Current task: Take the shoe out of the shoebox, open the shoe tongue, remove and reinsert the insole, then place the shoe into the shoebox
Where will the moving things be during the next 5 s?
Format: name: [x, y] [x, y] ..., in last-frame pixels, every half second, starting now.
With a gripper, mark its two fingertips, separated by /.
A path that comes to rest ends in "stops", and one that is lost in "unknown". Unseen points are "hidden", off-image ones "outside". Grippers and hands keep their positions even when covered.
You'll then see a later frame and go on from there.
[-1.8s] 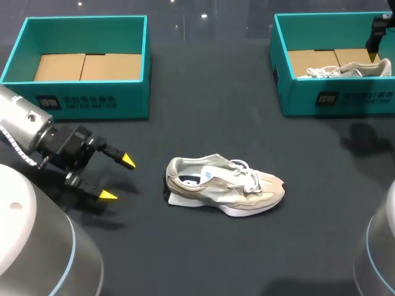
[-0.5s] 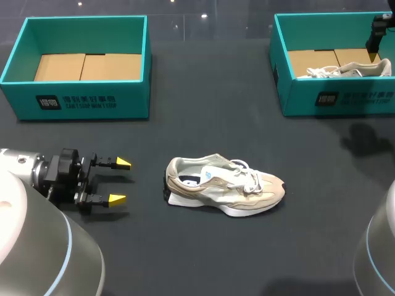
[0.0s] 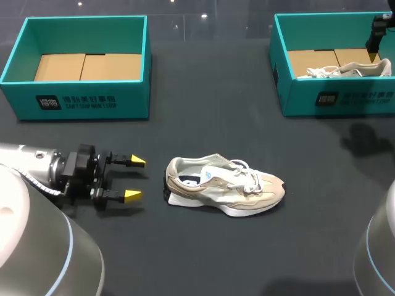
robot's left gripper: [144, 167]/[140, 193] [154, 168]/[150, 194] [163, 171]/[160, 196] [169, 171]/[166, 196] [173, 169]/[170, 193] [178, 171]/[174, 195] [182, 172]/[178, 196] [182, 172]/[178, 197] [186, 172]/[183, 198] [190, 174]/[187, 200] [192, 175]/[190, 199]

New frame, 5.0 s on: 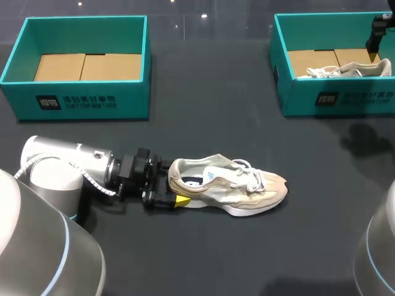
robot's right gripper: [372, 61]/outside [372, 61]/outside [372, 61]/outside [363, 62]/outside [316, 81]/[356, 81] [280, 98]/[320, 96] [279, 98]/[320, 97] [242, 134]/[284, 133] [218, 142]/[258, 141] [198, 154]/[238, 150] [189, 166]/[227, 159]

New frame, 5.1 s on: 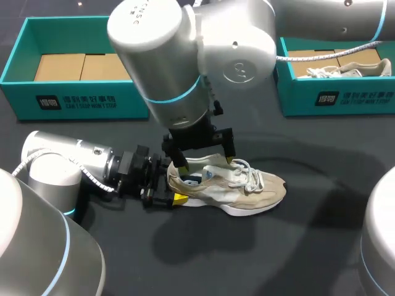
robot's right gripper: [189, 169]/[225, 162] [193, 175]/[226, 166] [198, 175]/[226, 166] [199, 177]/[228, 166] [202, 179]/[230, 169] [212, 182]/[240, 172] [216, 173]/[242, 165] [216, 175]/[231, 172] [222, 174]/[233, 171] [232, 168]/[233, 168] [247, 164]/[249, 164]

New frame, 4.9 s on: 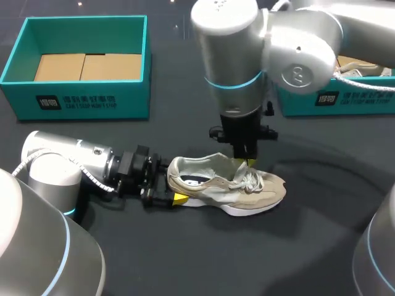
robot's right gripper: [245, 164]/[246, 164] [251, 164]/[252, 164] [264, 170]/[265, 170] [271, 176]/[273, 176] [272, 177]/[284, 181] [277, 162]/[294, 166] [266, 143]/[284, 144] [241, 137]/[250, 133] [219, 140]/[219, 140] [207, 149]/[207, 149] [197, 154]/[197, 154]

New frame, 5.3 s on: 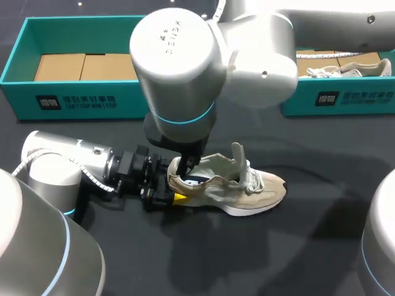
robot's right gripper: [194, 161]/[194, 161] [197, 168]/[197, 168] [196, 173]/[196, 173] [200, 181]/[200, 181] [207, 184]/[207, 184] [215, 185]/[215, 185] [219, 190]/[222, 179] [219, 191]/[222, 178] [219, 195]/[220, 187] [218, 192]/[219, 191] [223, 185]/[223, 184]

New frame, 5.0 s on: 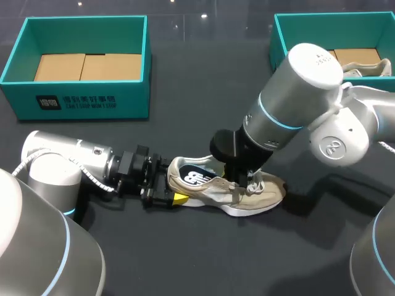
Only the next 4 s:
black insole with white logo: [223, 183] [218, 180] [213, 176] [207, 173] stops
robot's right gripper: [223, 185]/[223, 184] [224, 180]/[223, 178] [207, 173]/[206, 172] [206, 178]/[203, 160] [205, 173]/[203, 145] [196, 174]/[196, 148] [196, 168]/[194, 147] [192, 165]/[188, 153] [191, 169]/[187, 162]

